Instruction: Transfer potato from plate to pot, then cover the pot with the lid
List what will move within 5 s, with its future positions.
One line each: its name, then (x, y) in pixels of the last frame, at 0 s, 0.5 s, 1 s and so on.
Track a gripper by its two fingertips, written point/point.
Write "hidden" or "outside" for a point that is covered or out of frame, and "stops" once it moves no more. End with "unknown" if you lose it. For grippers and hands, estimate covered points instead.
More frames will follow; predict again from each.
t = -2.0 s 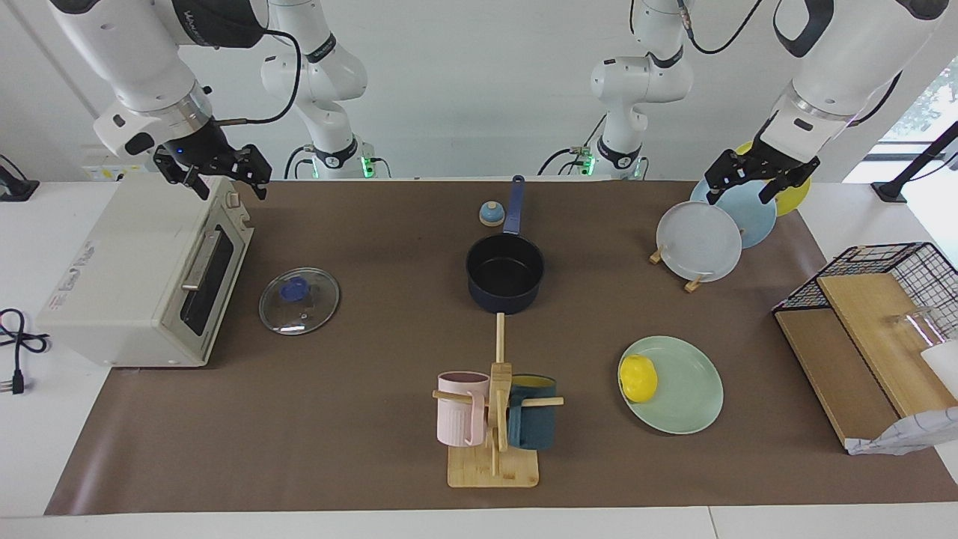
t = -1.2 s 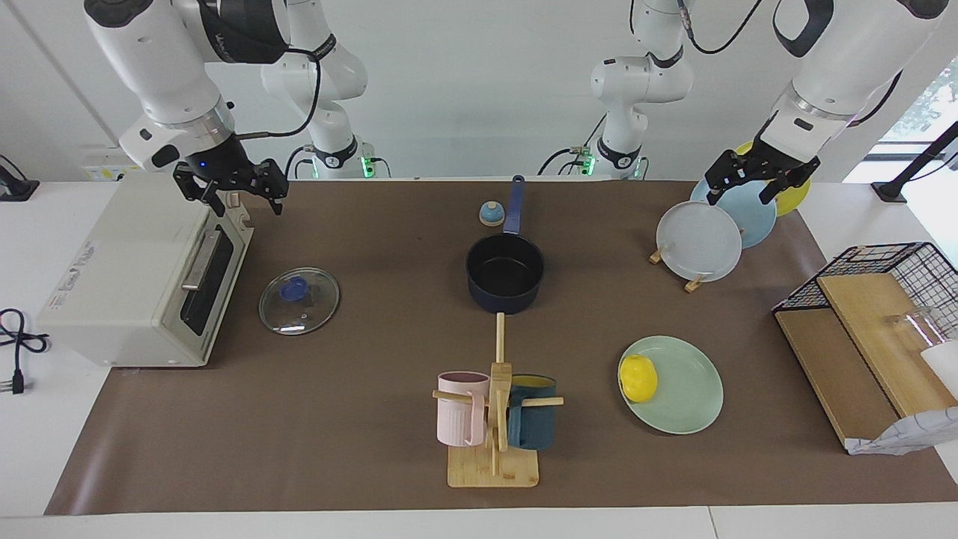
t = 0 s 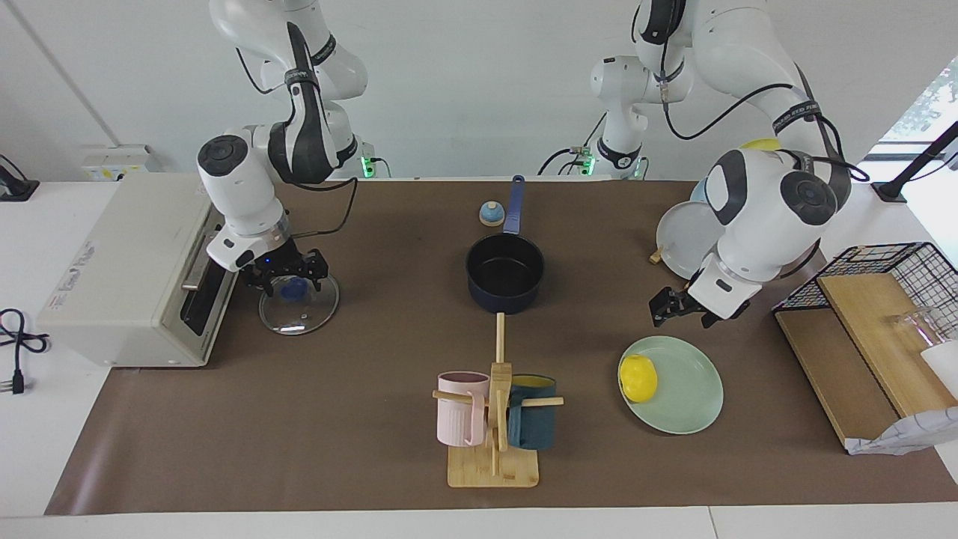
yellow potato: (638, 379) (638, 379) (638, 379) (640, 380) (647, 371) (642, 284) (549, 247) (510, 257) (506, 267) (502, 271) (512, 271)
glass lid with blue knob: (299, 301) (299, 301) (299, 301) (299, 301) (296, 302) (290, 290) (300, 268) (320, 262) (333, 261) stops
robot's left gripper: (659, 324)/(704, 324) (634, 367)/(677, 368) (628, 375)/(671, 376) (627, 379)/(667, 380) (633, 373)/(663, 373) (633, 280)/(664, 278) (517, 242)/(545, 240) (497, 267)/(523, 264) (491, 272)/(517, 270) (487, 276)/(512, 273) (507, 271)/(547, 266)
robot's right gripper: (273, 294)/(317, 289) (278, 298)/(320, 292) (274, 299)/(315, 289) (274, 298)/(313, 289) (280, 298)/(309, 291) (270, 288)/(301, 280) (272, 256)/(306, 246) (296, 259)/(329, 249) (314, 256)/(347, 246) stops

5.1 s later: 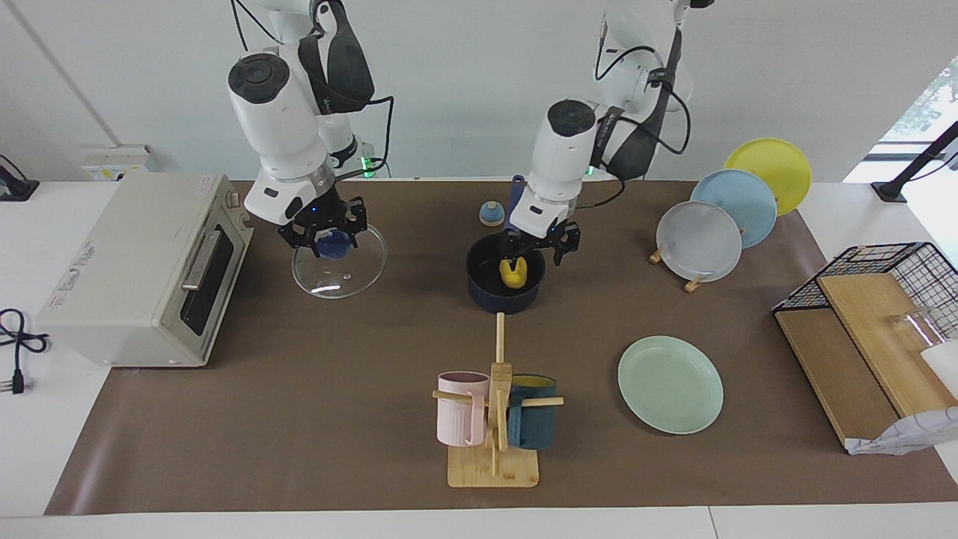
glass lid with blue knob: (338, 259) (426, 244) (501, 255) (513, 251) (510, 259) stops
robot's left gripper: (513, 269)/(554, 264) (637, 235)/(684, 232) (710, 229)/(758, 229) (714, 212)/(763, 212) (714, 200)/(764, 200) (717, 192)/(768, 193) stops
robot's right gripper: (319, 254)/(352, 246) (419, 228)/(452, 224) (487, 249)/(518, 246) (499, 243)/(528, 242) (495, 252)/(524, 251) stops

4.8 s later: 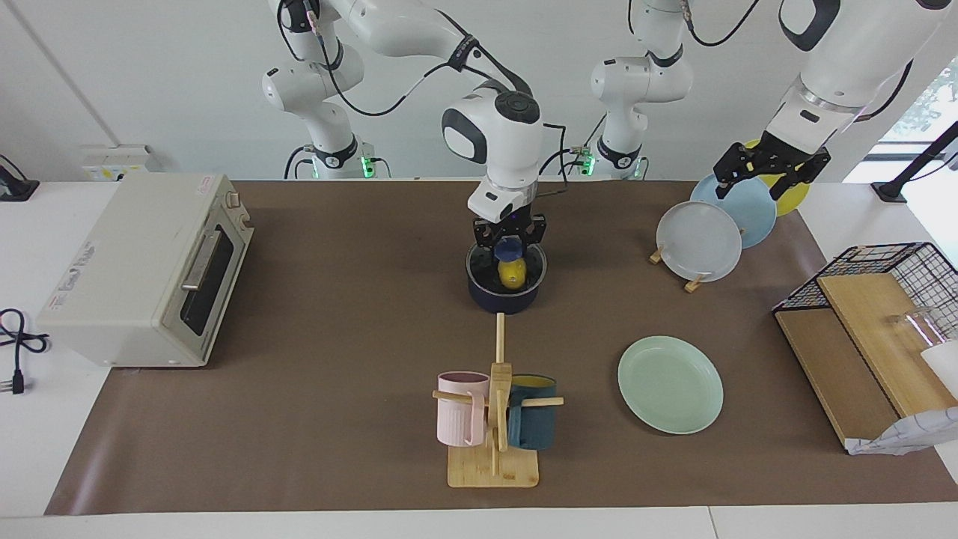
robot's right gripper: (493, 257)/(521, 255) (493, 257)/(521, 255) (486, 255)/(526, 253) (481, 255)/(522, 253) (429, 239)/(477, 241) (344, 198)/(397, 200) (259, 192)/(314, 193) (244, 198)/(298, 200) (234, 199)/(289, 202) stops

